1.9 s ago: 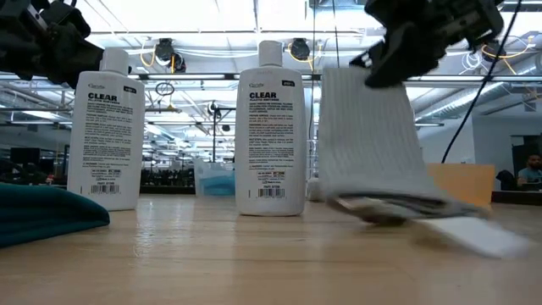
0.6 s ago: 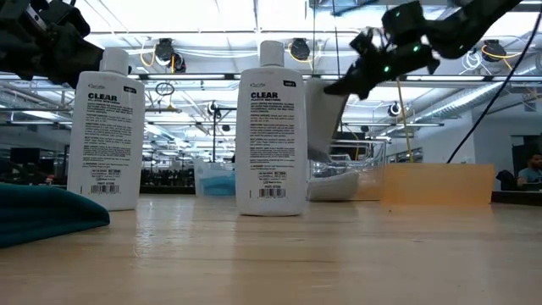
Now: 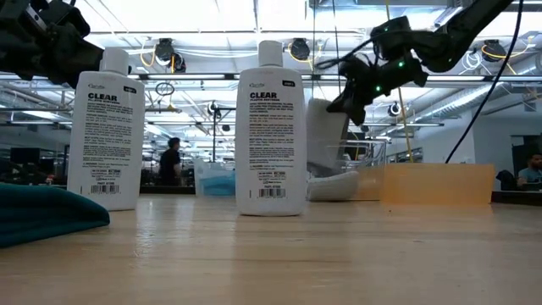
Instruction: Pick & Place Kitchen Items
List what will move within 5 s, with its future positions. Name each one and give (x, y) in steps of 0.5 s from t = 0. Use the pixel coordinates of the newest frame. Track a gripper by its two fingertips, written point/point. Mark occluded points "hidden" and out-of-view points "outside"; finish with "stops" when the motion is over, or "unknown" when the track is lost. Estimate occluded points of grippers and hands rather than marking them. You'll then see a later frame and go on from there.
folded white dishcloth: (320, 138) (320, 150) (324, 152) (331, 149) (337, 152) (339, 162) (340, 163) (341, 164) stops
robot's right gripper: (331, 105)/(331, 105) (327, 121)/(327, 121) (331, 126)/(331, 126) (340, 125)/(340, 125) (341, 126)/(341, 126) (345, 145)/(344, 145) (340, 132)/(339, 132) (331, 110)/(331, 113) (352, 135)/(347, 140) (355, 140)/(351, 143) (357, 138)/(351, 141)

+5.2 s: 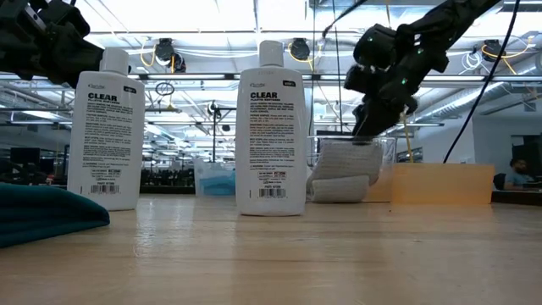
folded white dishcloth: (346, 164) (344, 168) (346, 167) (348, 165) (353, 165) (355, 165) (353, 165) (342, 160) (324, 147) (322, 149) (331, 158)
robot's right gripper: (355, 143)/(351, 145) (348, 151)/(345, 151) (355, 151)/(352, 153) (351, 131)/(346, 138) (360, 141)/(353, 148) (367, 143)/(360, 150) (365, 150)/(361, 152) (342, 137)/(342, 137) (325, 112)/(325, 112) (327, 115)/(327, 115) (336, 134)/(336, 134)

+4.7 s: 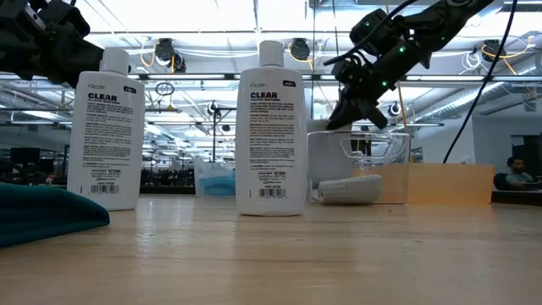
folded white dishcloth: (324, 154) (336, 161) (339, 167) (342, 172) (344, 177) stops
robot's left gripper: (131, 69)/(128, 64) (131, 69)/(128, 64) (131, 69)/(128, 64) (131, 69)/(128, 64) (131, 69)/(128, 64) (131, 69)/(128, 64) (131, 69)/(128, 64) (136, 52)/(133, 46) (110, 25)/(105, 10) outside outside
robot's right gripper: (330, 124)/(330, 124) (342, 139)/(342, 139) (355, 155)/(353, 155) (357, 151)/(351, 153) (341, 130)/(338, 130) (362, 76)/(361, 81) (392, 69)/(390, 75) (391, 58)/(388, 64) (391, 58)/(388, 64) stops

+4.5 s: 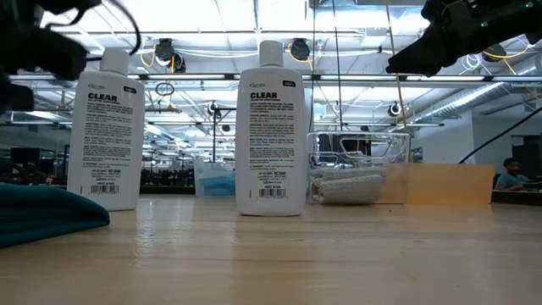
folded teal cloth: (41, 213) (41, 213) (41, 213) (41, 213) (42, 214) (48, 212) (58, 205) (62, 208) (66, 211) stops
folded yellow cloth: hidden hidden hidden hidden (4, 161) (14, 113) (42, 65) (142, 51) (241, 36) (255, 110) (258, 112)
robot's left gripper: outside outside outside outside outside outside outside outside outside (260, 67)/(260, 68) (262, 73)/(262, 74)
robot's right gripper: (391, 58)/(388, 65) (391, 62)/(388, 68) (390, 64)/(387, 71) (390, 65)/(387, 71) (389, 64)/(387, 70) (389, 64)/(387, 70) (389, 64)/(387, 70) (388, 64)/(386, 70) (380, 72)/(378, 78) (340, 50)/(341, 58) (283, 41)/(284, 52)

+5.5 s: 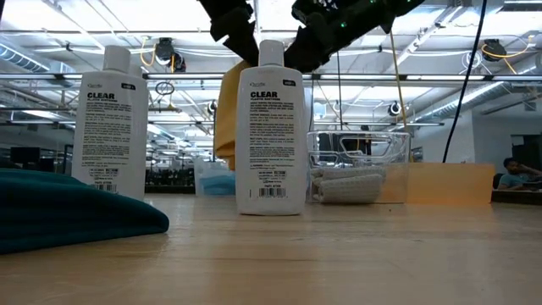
folded yellow cloth: (255, 114) (263, 103) (270, 93) (276, 82) (282, 72) (277, 68) (275, 64) (272, 65) (264, 69) stops
robot's left gripper: (264, 66)/(264, 66) (270, 59)/(270, 59) (245, 3)/outside (250, 25)/(251, 2) (255, 46)/(258, 29) (259, 38)/(259, 37) (255, 32)/(255, 31) stops
robot's right gripper: (275, 70)/(277, 75) (280, 75)/(280, 75) (295, 54)/(295, 54) (298, 39)/(298, 39) (298, 36)/(298, 36) (299, 37)/(299, 37) (325, 22)/(325, 29) outside/(305, 1) (281, 29)/(280, 40) (283, 19)/(284, 31) (275, 26)/(277, 38)

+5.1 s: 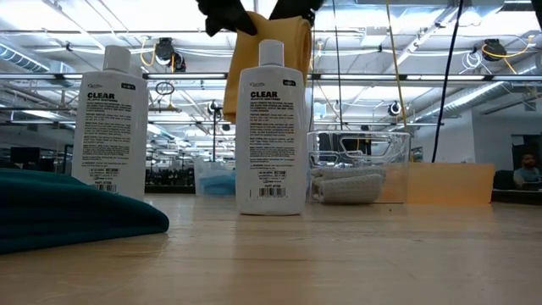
folded yellow cloth: (267, 69) (267, 68) (267, 67) (270, 62) (270, 61) (268, 64) (280, 63) (303, 59) (320, 73) (326, 111) (328, 131)
robot's left gripper: (255, 35)/(255, 34) (255, 35)/(255, 35) (254, 34)/(254, 34) (258, 26)/(258, 25) (258, 26)/(258, 25) (259, 25)/(259, 25) (256, 28)/(256, 28) (262, 23)/(262, 21) (240, 8)/outside (233, 14)/(233, 4) (230, 27)/(232, 17)
robot's right gripper: (273, 28)/(276, 40) (285, 54)/(289, 58) (292, 13)/(294, 23) outside/(281, 15) (276, 21)/(275, 36) (279, 39)/(279, 54) (281, 38)/(281, 39) (300, 22)/(300, 23) (319, 37)/(319, 37) (327, 71)/(327, 71) (333, 117)/(333, 117)

